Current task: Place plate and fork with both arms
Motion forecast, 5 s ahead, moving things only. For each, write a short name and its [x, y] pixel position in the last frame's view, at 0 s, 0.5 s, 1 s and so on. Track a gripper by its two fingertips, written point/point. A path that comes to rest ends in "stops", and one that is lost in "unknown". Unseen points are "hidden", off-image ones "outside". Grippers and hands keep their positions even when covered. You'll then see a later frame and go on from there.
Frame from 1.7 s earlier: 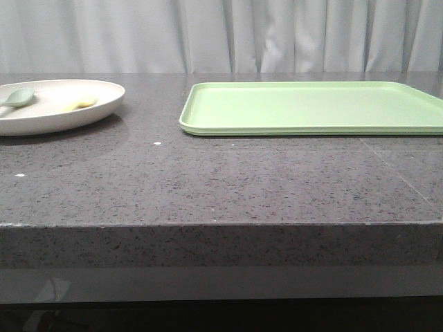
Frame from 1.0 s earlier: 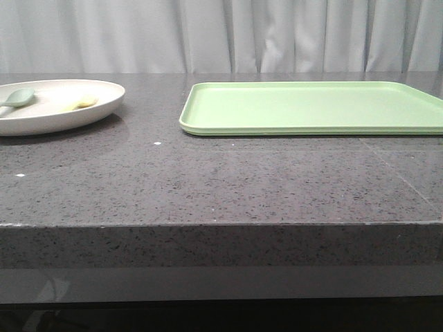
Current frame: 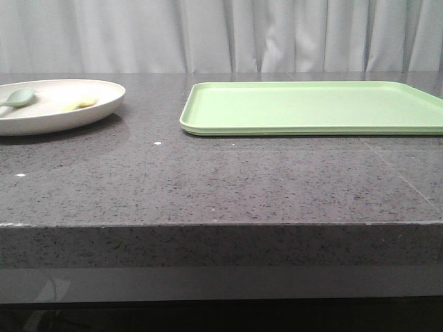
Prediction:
cream round plate: [43, 107] [43, 107] [43, 107] [43, 107] [43, 107] [43, 107] [43, 107] [43, 107] [43, 107] [43, 107] [45, 94]
yellow plastic fork: [78, 104] [78, 104] [78, 104] [78, 104] [78, 104] [78, 104] [78, 104] [78, 104] [78, 104] [78, 104] [82, 90]
pale green spoon: [13, 100] [13, 100] [13, 100] [13, 100] [13, 100] [13, 100] [13, 100] [13, 100] [13, 100] [13, 100] [16, 90]

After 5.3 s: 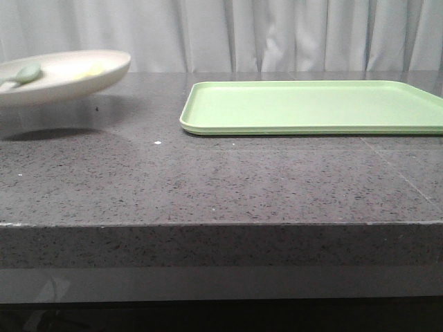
cream round plate: [47, 78] [120, 26] [228, 24] [287, 61] [285, 82] [290, 93] [292, 99] stops
yellow plastic fork: [87, 73] hidden hidden [311, 64] [307, 85] [312, 95] [316, 100] stops
pale green spoon: [19, 77] [92, 25] [191, 20] [240, 56] [239, 77] [244, 88] [247, 94] stops
robot's left gripper: outside [29, 30]/[30, 28] [145, 19]/[147, 17] [196, 59]/[198, 58] [205, 87]/[207, 85] [209, 92]/[211, 91] [199, 98]/[220, 85] outside outside outside outside

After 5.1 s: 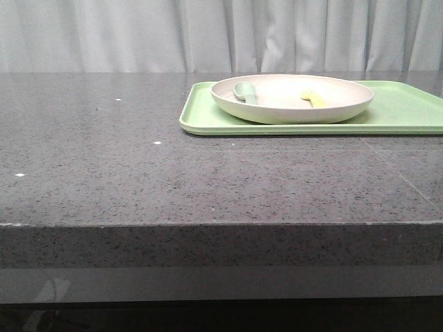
yellow plastic fork: [316, 100] [316, 100] [316, 100] [316, 100] [316, 100] [316, 100] [315, 100] [314, 99] [344, 70] [406, 40] [417, 81]
robot's right gripper: outside outside [319, 41]/[343, 42] [303, 70]/[325, 71] [312, 84]/[333, 85] [307, 92]/[328, 94] [310, 93]/[320, 94] [309, 90]/[319, 91] [319, 53]/[329, 54] [397, 27]/[408, 29] [409, 72]/[420, 73]

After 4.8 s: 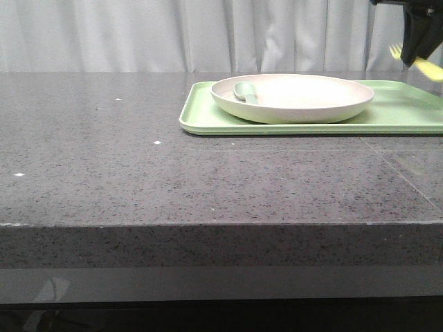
yellow plastic fork: [420, 64] [411, 106] stops
robot's right gripper: [412, 54]/[424, 55] [402, 97]/[413, 98] [396, 98]/[420, 100] outside outside outside outside outside outside stops

